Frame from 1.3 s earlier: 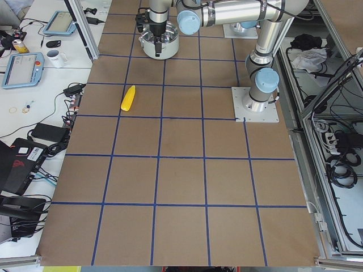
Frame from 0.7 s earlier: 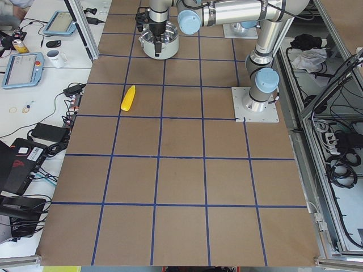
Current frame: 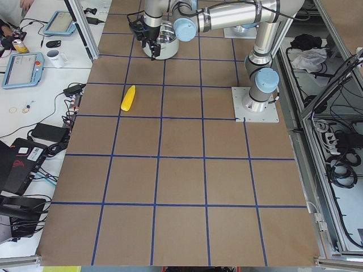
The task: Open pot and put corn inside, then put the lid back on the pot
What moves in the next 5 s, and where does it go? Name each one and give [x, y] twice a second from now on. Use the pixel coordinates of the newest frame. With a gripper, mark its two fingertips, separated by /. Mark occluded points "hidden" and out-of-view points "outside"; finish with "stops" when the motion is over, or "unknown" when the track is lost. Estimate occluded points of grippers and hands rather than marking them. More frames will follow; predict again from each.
yellow corn cob: [128, 99] [128, 99] [128, 99] [128, 99] [128, 99] [128, 99] [129, 98] [130, 98] [131, 95] [134, 82] [136, 68]
glass pot lid: [159, 31] [159, 31] [159, 31] [159, 31] [159, 31] [159, 31] [159, 31] [159, 31] [159, 30] [159, 24] [158, 18]
robot's left gripper: [153, 61]/[144, 49] [152, 71]/[139, 63] [144, 84]/[131, 77] [138, 93]/[124, 86] [137, 99]/[123, 92] [138, 101]/[125, 96] [139, 103]/[126, 97] [138, 103]/[128, 99] [135, 99]/[129, 97] [138, 87]/[132, 84] [140, 76]/[134, 73]
robot's right gripper: outside outside outside [151, 0]/outside [149, 16]/[151, 9] [153, 25]/[155, 17] [157, 30]/[158, 22] [158, 31]/[160, 23] [158, 31]/[159, 26] [156, 27]/[157, 23] [156, 13]/[157, 9]

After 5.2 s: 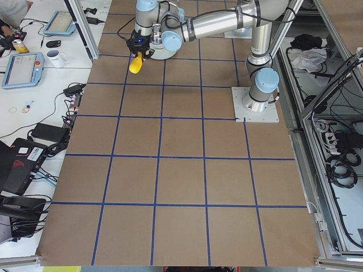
yellow corn cob: [137, 61] [143, 48] [149, 35] [154, 27] [157, 30] [159, 32] [160, 35] [161, 38] stops
robot's left gripper: [142, 64]/[136, 62] [149, 42]/[144, 40] [155, 31]/[150, 29] [158, 27]/[154, 24] [161, 27]/[157, 24] [162, 33]/[158, 31] [163, 32]/[156, 28] [165, 29]/[154, 21] [166, 25]/[157, 15] [159, 30]/[151, 18] [156, 42]/[151, 29]
robot's right gripper: [159, 1]/outside outside outside outside outside outside outside outside outside outside [153, 11]/[153, 7]

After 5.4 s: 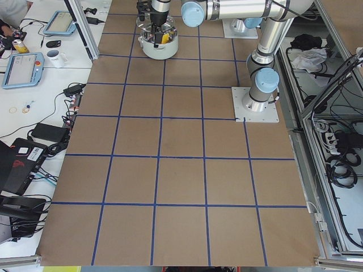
glass pot lid: [155, 23] [156, 27] [157, 31] stops
robot's left gripper: [156, 47]/[152, 35] [156, 47]/[154, 35] [157, 47]/[155, 35] [158, 48]/[156, 36] [160, 49]/[158, 37] stops
robot's right gripper: [154, 19]/[154, 16] [155, 24]/[155, 21] [156, 27]/[157, 23] [157, 29]/[158, 25] [157, 28]/[158, 24] [159, 29]/[159, 25] [157, 29]/[158, 25] [157, 29]/[157, 24] [154, 21]/[154, 14] outside outside

